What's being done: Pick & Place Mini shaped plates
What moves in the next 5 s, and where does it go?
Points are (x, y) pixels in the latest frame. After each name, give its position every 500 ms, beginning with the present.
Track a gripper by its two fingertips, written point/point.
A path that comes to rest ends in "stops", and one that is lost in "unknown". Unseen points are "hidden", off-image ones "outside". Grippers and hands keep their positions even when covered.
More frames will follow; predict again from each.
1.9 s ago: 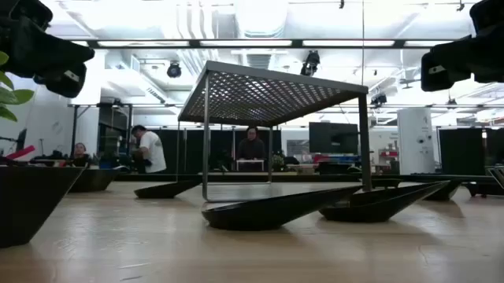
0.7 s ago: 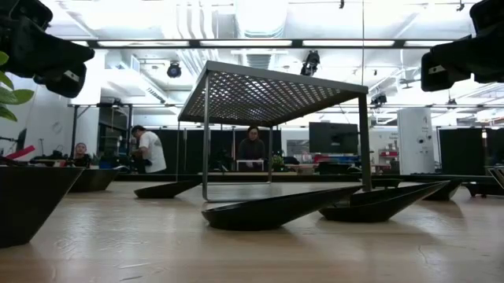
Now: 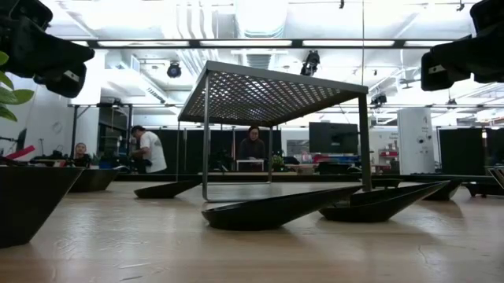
black teardrop mini plate: (441, 189) (441, 189) (441, 189) (441, 189) (441, 189) (441, 189) (442, 189) (433, 164) (395, 85) (323, 32) (292, 65)
robot's right gripper: (432, 54)/(432, 54) (434, 43)/(434, 43) (438, 60)/(436, 62) (482, 116)/(448, 123) (459, 173)/(437, 172) (467, 197)/(444, 194) (463, 198)/(454, 196) (446, 173)/(446, 173) (415, 70)/(415, 71) (326, 13)/(326, 13) (287, 81)/(287, 81)

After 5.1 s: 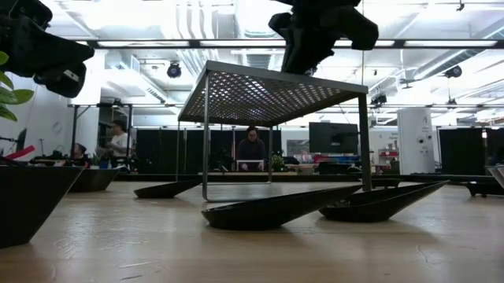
black teardrop mini plate: (288, 75) (279, 78) stops
robot's right gripper: (283, 84)/(283, 84) (280, 79)/(280, 79) (286, 81)/(282, 79) (362, 48)/(356, 49) (427, 57)/(422, 61) (465, 127)/(463, 128) (472, 161)/(468, 159) (437, 159)/(430, 155) (433, 153)/(424, 151) (436, 99)/(421, 102) (419, 128)/(402, 130)

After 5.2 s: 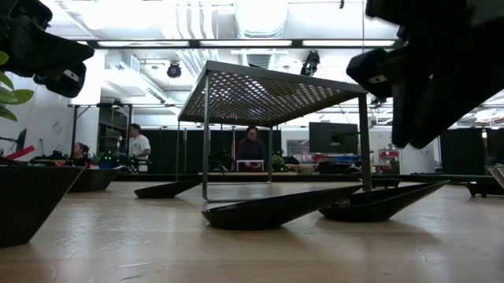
black teardrop mini plate: (376, 204) (376, 204) (376, 204) (376, 204) (375, 204) (374, 204) (364, 204) (354, 204) stops
robot's right gripper: (408, 149)/(397, 148) (422, 178)/(422, 178) (431, 179)/(431, 179) (425, 186)/(425, 186) (407, 180)/(406, 180) (429, 197)/(429, 197) (447, 222)/(447, 221) (400, 206)/(400, 206) (395, 176)/(395, 176) (399, 187)/(383, 184) (395, 195)/(367, 187)

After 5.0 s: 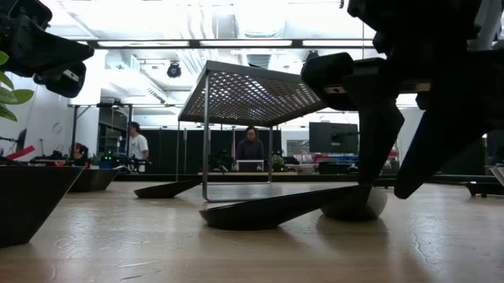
black teardrop mini plate: (353, 204) (353, 204) (355, 201) (349, 141) (309, 45) (290, 19) (285, 38) (279, 58) (276, 65) (273, 67) (272, 74)
robot's right gripper: (395, 195)/(367, 187) (389, 209)/(372, 203) (378, 203)/(378, 203) (377, 142)/(376, 142) (325, 42)/(325, 42) outside (285, 45)/(285, 45) (286, 59)/(286, 59) (285, 65)/(285, 65) (285, 72)/(285, 72) (285, 72)/(285, 72)

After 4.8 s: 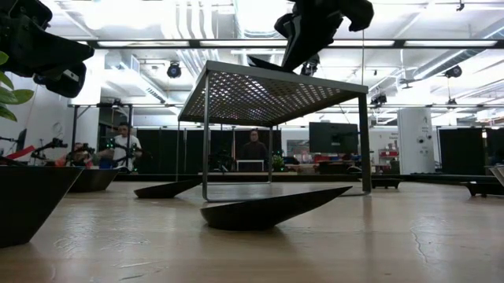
black teardrop mini plate: (269, 210) (269, 210) (269, 210) (269, 210) (269, 210) (269, 210) (269, 210) (269, 210) (266, 210) (264, 210) (257, 210)
robot's right gripper: (285, 72)/(285, 72) (286, 73)/(283, 73) (303, 64)/(298, 65) (386, 33)/(373, 35) (412, 66)/(396, 65) (336, 141)/(322, 133) (293, 196)/(282, 188) (300, 198)/(288, 189) (299, 198)/(286, 189) (296, 217)/(283, 207) (282, 205)/(271, 195)

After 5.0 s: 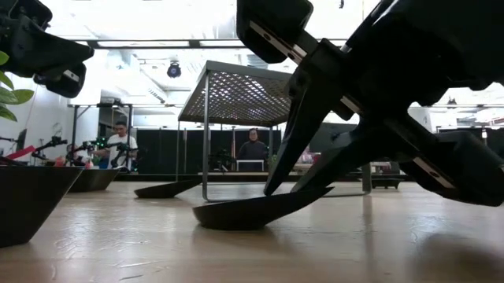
black teardrop mini plate: (257, 210) (247, 191) (248, 85) (275, 53) (276, 49) (279, 61) (275, 66) (273, 71) (272, 75) stops
robot's right gripper: (282, 205)/(271, 195) (274, 198)/(274, 198) (282, 97)/(281, 97) outside (279, 12)/(279, 12) (285, 57)/(285, 57) (283, 58)/(283, 58) (283, 68)/(283, 68) (282, 71)/(282, 71) (282, 64)/(280, 64) (308, 34)/(305, 35)

